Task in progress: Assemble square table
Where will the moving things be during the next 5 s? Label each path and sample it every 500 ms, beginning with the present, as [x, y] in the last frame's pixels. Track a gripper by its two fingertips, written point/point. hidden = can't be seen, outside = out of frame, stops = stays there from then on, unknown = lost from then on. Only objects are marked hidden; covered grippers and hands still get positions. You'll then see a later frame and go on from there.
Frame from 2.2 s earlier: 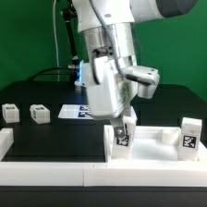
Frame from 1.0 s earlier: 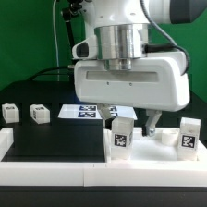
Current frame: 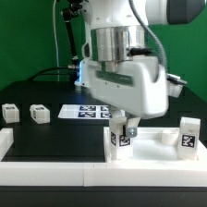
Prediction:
white square tabletop: [153, 152] [153, 150] [150, 151] stops
white table leg with tags: [121, 140] [121, 139] [119, 139] [119, 139] [119, 139] [119, 139] [119, 139] [119, 139] [119, 139] [119, 139] [117, 139]
white table leg with tags: [189, 140] [189, 140] [186, 139] [186, 139] [186, 139] [186, 139] [186, 139] [186, 139] [186, 139] [186, 139] [184, 139]
gripper: [120, 131]/[128, 135] [129, 131]/[124, 137] [132, 128]/[120, 140] [149, 103]/[140, 114] [148, 105]/[140, 116] [143, 100]/[142, 112] [143, 101]/[142, 113] [133, 119]/[136, 131] [142, 129]/[146, 140] [141, 132]/[145, 142] [142, 136]/[143, 138]

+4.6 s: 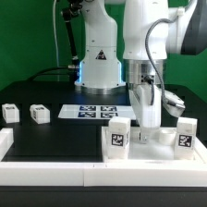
white square tabletop: [150, 151] [148, 150] [144, 149] [132, 146] [126, 144] [125, 141] [129, 139] [127, 137] [122, 136] [124, 138] [128, 142]
white table leg with tags: [119, 139] [117, 138] [113, 137] [104, 133] [110, 134] [144, 135] [162, 129] [166, 123] [164, 118] [164, 117] [166, 118]
white table leg with tags: [186, 139] [183, 139] [179, 138] [169, 132] [165, 128] [165, 119] [157, 113] [138, 109] [122, 107] [116, 110] [112, 113]
gripper: [141, 132]/[145, 142] [142, 136]/[143, 137] [143, 137]/[143, 137] [116, 135]/[117, 136] [112, 134]/[113, 135] [95, 134]/[97, 134] [89, 137]/[92, 137] [85, 138]/[88, 137] [93, 142]/[96, 141] [120, 156]/[121, 155] [118, 156]/[120, 156]

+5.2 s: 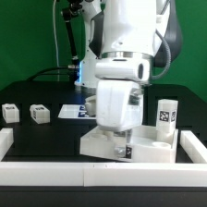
white square tabletop: [130, 143] [143, 147] [145, 149] stops
white table leg with tags: [167, 118] [170, 118] stops
white table leg with tags: [111, 114] [117, 116] stops
gripper: [121, 156]/[122, 155] [149, 158]/[149, 157] [145, 161]/[146, 158] [143, 163]/[145, 156] [142, 162]/[144, 156] [93, 111]/[107, 112] [87, 112]/[112, 113] [52, 96]/[83, 98] [58, 103]/[87, 102] [40, 113]/[67, 109] [33, 110]/[59, 105]

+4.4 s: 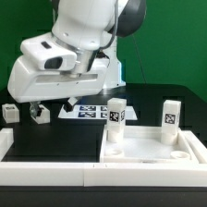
white table leg with tags: [40, 114] [40, 114] [40, 114] [40, 114] [40, 114] [41, 113] [42, 113] [42, 113] [48, 106] [54, 96] [65, 85]
gripper: [38, 115]/[64, 111] [38, 114]/[64, 108] [31, 109]/[58, 105] [26, 108]/[52, 107] [32, 106]/[58, 106] [31, 112]/[56, 111] [36, 113]/[52, 112] [39, 113]/[50, 112] [39, 102]/[50, 101] [34, 94]/[46, 93] [61, 80]/[74, 81]

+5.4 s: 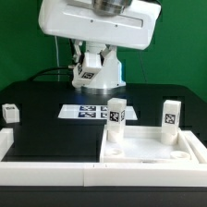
white table leg with tags: [87, 71] [98, 80] [128, 81] [147, 81] [176, 93] [177, 101] [170, 103] [174, 114] [182, 123] [183, 129] [183, 133]
gripper: [80, 63]/[95, 65] [93, 69]/[107, 71] [140, 66]/[156, 68] [140, 68]/[156, 69] [166, 83]/[181, 82] [169, 86]/[186, 85] [161, 92]/[178, 91] [166, 104]/[183, 104] [172, 110]/[189, 110] [173, 116]/[190, 116] [176, 120]/[192, 120]

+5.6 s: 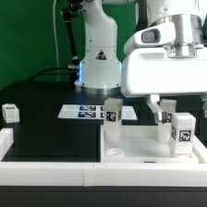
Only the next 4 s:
white square tabletop: [145, 149] [145, 149] [145, 149] [145, 149] [145, 149] [149, 150] [151, 150] [152, 151] [152, 152]
white table leg with tags: [167, 118] [167, 118] [167, 118] [167, 118] [167, 118] [167, 118] [170, 118] [171, 119] [171, 119]
white table leg with tags: [113, 117] [113, 117] [113, 117] [113, 117] [113, 117] [114, 118] [116, 118] stops
white table leg with tags: [182, 137] [182, 137] [182, 137] [182, 137] [182, 137] [189, 136] [187, 137] [188, 139] [190, 139]
gripper: [167, 122]/[200, 120] [165, 122]/[201, 120] [162, 117]/[200, 115] [158, 117]/[197, 116] [166, 127]/[205, 126] [177, 127]/[201, 127] [179, 127]/[196, 130] [193, 129]/[200, 133] [177, 128]/outside

